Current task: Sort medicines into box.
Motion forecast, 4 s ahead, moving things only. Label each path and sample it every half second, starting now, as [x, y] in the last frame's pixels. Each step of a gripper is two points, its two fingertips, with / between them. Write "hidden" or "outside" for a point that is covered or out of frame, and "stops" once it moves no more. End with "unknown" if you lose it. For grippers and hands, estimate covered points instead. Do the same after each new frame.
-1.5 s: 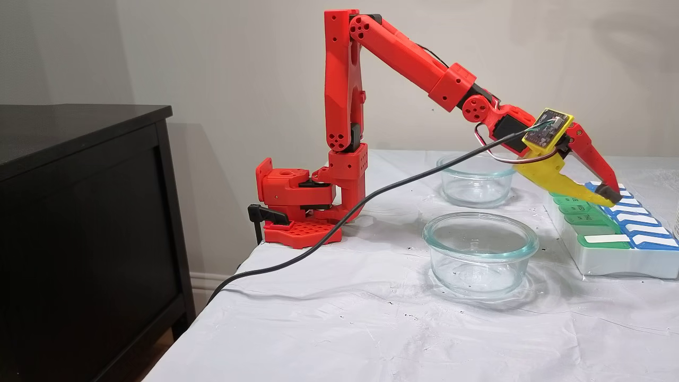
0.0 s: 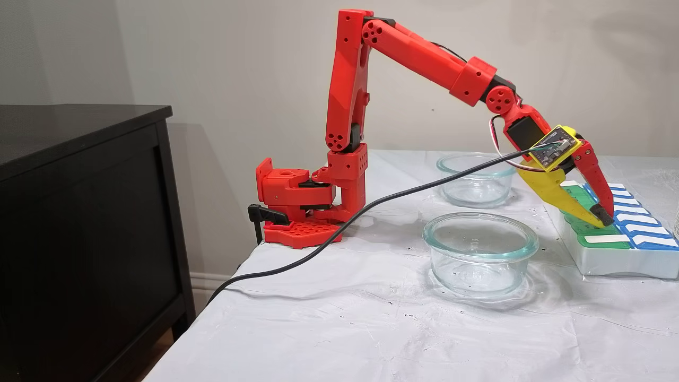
red and yellow gripper: [604, 227]/[611, 223] [574, 228]/[582, 225] [515, 243]/[534, 229] [482, 160]/[489, 155] [428, 212]/[436, 209] [411, 221]/[419, 220] [420, 222]/[428, 220] [432, 213]/[439, 212] [441, 206]/[448, 206]

